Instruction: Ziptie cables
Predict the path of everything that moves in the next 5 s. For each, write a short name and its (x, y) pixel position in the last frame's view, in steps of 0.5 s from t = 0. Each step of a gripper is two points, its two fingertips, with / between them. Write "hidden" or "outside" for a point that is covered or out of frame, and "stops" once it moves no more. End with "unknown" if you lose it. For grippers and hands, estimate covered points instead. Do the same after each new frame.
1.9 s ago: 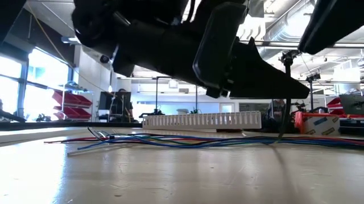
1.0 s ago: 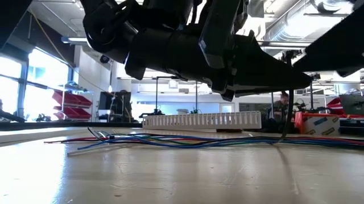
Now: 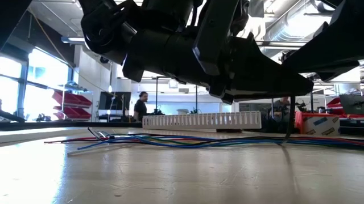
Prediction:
black zip tie: (291, 117) (293, 116) (303, 116) (306, 114) (306, 114) (306, 114) (306, 114) (305, 113) (304, 111) stops
robot's left gripper: (309, 90)/(312, 88) (309, 86)/(312, 86) (313, 85)/(313, 85) (312, 84)/(312, 84) (312, 85)/(312, 85) (311, 85)/(311, 85) (310, 87)/(310, 87) (312, 85)/(313, 85) (314, 74)/(318, 73) (316, 78)/(316, 78) (312, 89)/(312, 89)
robot's right gripper: (283, 68)/(283, 68) (287, 71)/(287, 71) (303, 73)/(301, 75) (309, 49)/(294, 67) (307, 47)/(301, 55) (319, 55)/(307, 63) (304, 73)/(297, 77) (294, 61)/(294, 62) (293, 58)/(293, 58) (293, 48)/(289, 54) (284, 102)/(292, 105)

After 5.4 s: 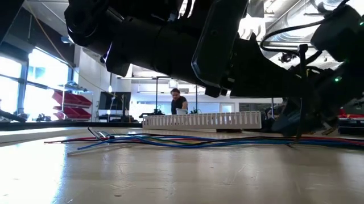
black zip tie: (301, 111) (303, 111) (304, 110) (307, 110) (309, 110) (309, 110) (309, 111) (309, 111) (309, 111) (308, 111) (304, 108)
robot's right gripper: (272, 131)/(281, 137) (267, 131)/(273, 138) (269, 131)/(272, 136) (262, 126)/(268, 135) (263, 129)/(268, 138) (261, 123)/(266, 133) (262, 126)/(267, 135) (259, 132)/(264, 141) (272, 135)/(274, 145) (281, 138)/(281, 140) (281, 122)/(281, 122)

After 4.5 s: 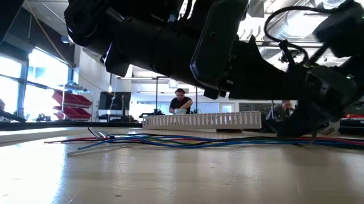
black zip tie: (308, 111) (304, 108) (300, 102) (309, 108) (304, 107) (308, 90) (312, 95) (308, 87) (307, 92) stops
robot's left gripper: (310, 95)/(310, 95) (312, 92)/(312, 92) (300, 67)/(300, 67) (297, 78)/(297, 78) (300, 75)/(300, 75) (312, 48)/(312, 48) (319, 49)/(319, 49) (317, 58)/(317, 58) (317, 58)/(317, 58) (318, 55)/(318, 55) (316, 60)/(316, 60)
robot's right gripper: (281, 138)/(281, 140) (281, 122)/(281, 122) (277, 103)/(277, 103) (291, 99)/(291, 99) (280, 101)/(280, 101) (292, 88)/(292, 88) (300, 88)/(300, 88) (296, 64)/(296, 64) (295, 82)/(295, 82) (295, 88)/(295, 88) (294, 91)/(294, 91)

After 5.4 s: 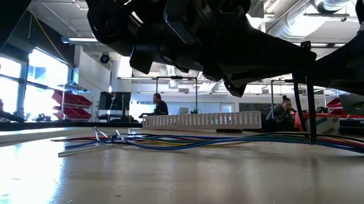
black zip tie: (304, 95) (304, 95) (304, 95) (304, 96) (305, 96) (305, 97) (306, 97) (305, 97) (305, 97) (301, 96) (290, 95)
robot's left gripper: (316, 62)/(316, 62) (315, 62)/(315, 62) (315, 62)/(315, 62) (315, 62)/(315, 62) (314, 63)/(314, 63) (315, 63)/(315, 63) (315, 63)/(315, 63) (315, 63)/(315, 63) (314, 63)/(314, 63) (314, 62)/(314, 62) (303, 79)/(303, 79)
robot's right gripper: (294, 89)/(294, 89) (294, 87)/(294, 87) (297, 88)/(297, 88) (302, 88)/(302, 88) (303, 98)/(303, 98) (303, 97)/(303, 97) (308, 97)/(308, 97) (303, 95)/(303, 95) (303, 91)/(303, 91) (293, 75)/(293, 75) (292, 56)/(292, 56)

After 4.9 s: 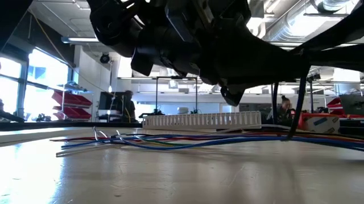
black zip tie: (289, 95) (290, 95) (300, 99) (306, 107) (298, 111) (295, 111) (295, 111) (303, 97) (310, 104) (317, 117) (317, 121)
bundle of coloured wires: (226, 139) (226, 139) (227, 141) (228, 144) (229, 146) (229, 146) (229, 146) (230, 141) (233, 143) stops
robot's left gripper: (309, 71)/(309, 71) (304, 73)/(304, 73) (302, 75)/(302, 75) (283, 62)/(283, 62) (268, 60)/(265, 60) (280, 49)/(250, 73) (315, 67)/(287, 94) (311, 72)/(310, 74) (320, 55)/(319, 55) (361, 106)/(361, 106) outside
robot's right gripper: (289, 58)/(289, 58) (290, 54)/(290, 54) (303, 71)/(303, 71) (351, 89)/(330, 68) outside/(361, 66) outside outside outside outside outside outside

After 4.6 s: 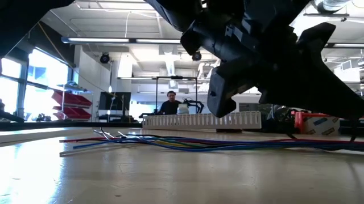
black zip tie: (318, 120) (316, 122) (313, 123) (310, 124) (310, 124) (309, 124) (308, 124) (305, 121) (306, 120) (315, 120) (324, 121)
robot's left gripper: (363, 112)/(363, 112) (363, 111)/(363, 112) (363, 111)/(363, 111) (357, 113)/(357, 113) (359, 110)/(359, 110) (359, 109)/(359, 109) (359, 109)/(359, 109) (358, 111)/(357, 111) (358, 115)/(357, 115) (358, 115)/(358, 115) outside/(360, 117)
robot's right gripper: outside outside outside outside outside outside outside outside outside (360, 132)/(360, 132) outside

